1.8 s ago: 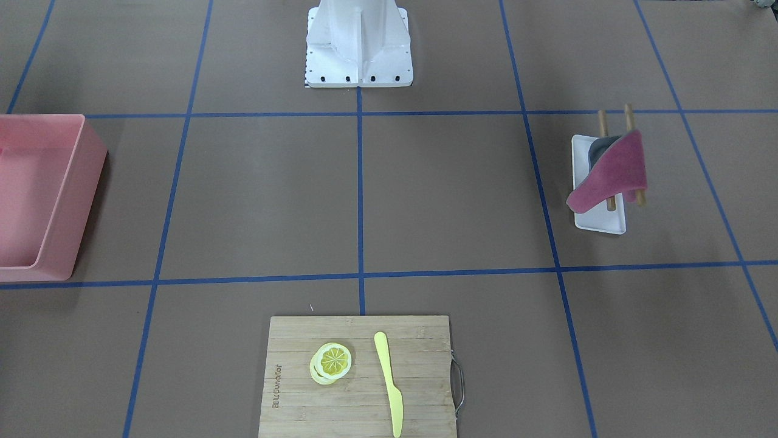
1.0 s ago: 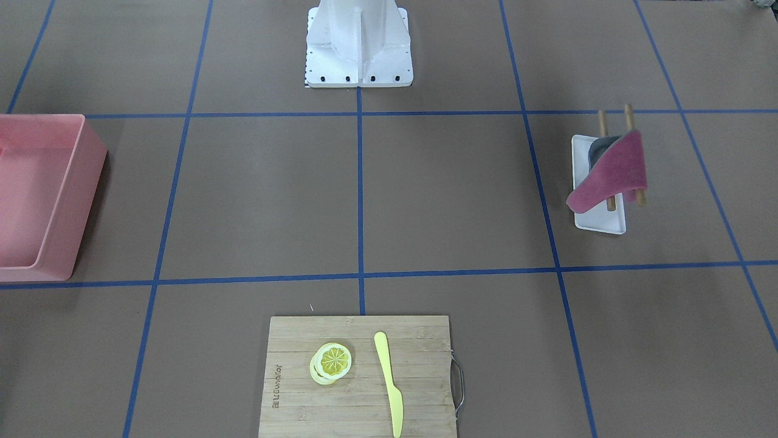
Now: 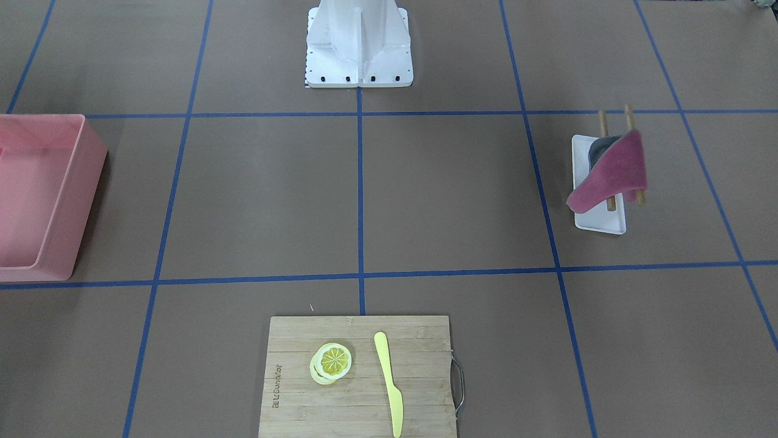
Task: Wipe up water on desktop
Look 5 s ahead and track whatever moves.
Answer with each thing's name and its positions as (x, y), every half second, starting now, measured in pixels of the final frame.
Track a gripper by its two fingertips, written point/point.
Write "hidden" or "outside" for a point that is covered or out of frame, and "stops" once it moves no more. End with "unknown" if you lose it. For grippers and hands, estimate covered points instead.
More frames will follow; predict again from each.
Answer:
pink cloth: (611, 172) (611, 172) (611, 172) (612, 172) (612, 173) (591, 179) (558, 184) (463, 157) (394, 135) (371, 124) (352, 116)
robot's left gripper: outside (719, 184)/(677, 169) (672, 182)/(636, 167) (648, 180)/(637, 175) (640, 174)/(639, 174) (629, 169)/(628, 169) (580, 174)/(579, 174) (480, 151)/(479, 151) (400, 115)/(399, 115) (367, 98)/(366, 98) (389, 112)/(374, 108)
robot's right gripper: outside outside outside outside outside (18, 157)/outside (160, 159)/(108, 187) (322, 139)/(276, 166) (375, 128)/(335, 152) (378, 134)/(350, 150) (360, 141)/(357, 142)

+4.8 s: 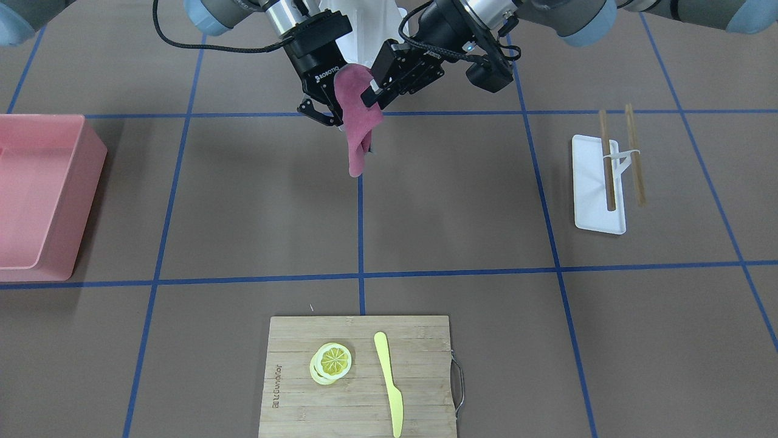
pink cloth: (357, 117) (343, 116) (303, 128) (247, 150) (225, 168) (280, 181) (294, 187) (228, 181) (250, 181) (207, 171) (146, 157)
robot's left gripper: (374, 104)/(367, 102) (448, 137)/(414, 126) (602, 180)/(564, 167) (770, 197)/(724, 182) outside outside stops
robot's right gripper: (366, 139)/(357, 144) (345, 143)/(342, 144) (279, 179)/(276, 180) (213, 181)/(210, 182) (205, 176)/(202, 176) (274, 191)/(272, 191) (319, 195)/(317, 195) (232, 187)/(229, 187) (233, 184)/(230, 184) (322, 188)/(320, 188) (255, 164)/(252, 164)

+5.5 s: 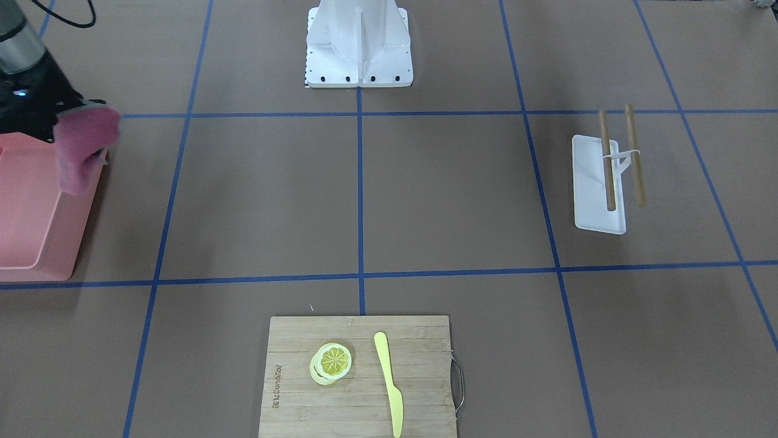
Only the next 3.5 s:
pink cloth: (84, 144) (51, 179) (28, 203) stops
robot's right gripper: (100, 154)/(97, 154) outside outside outside outside stops

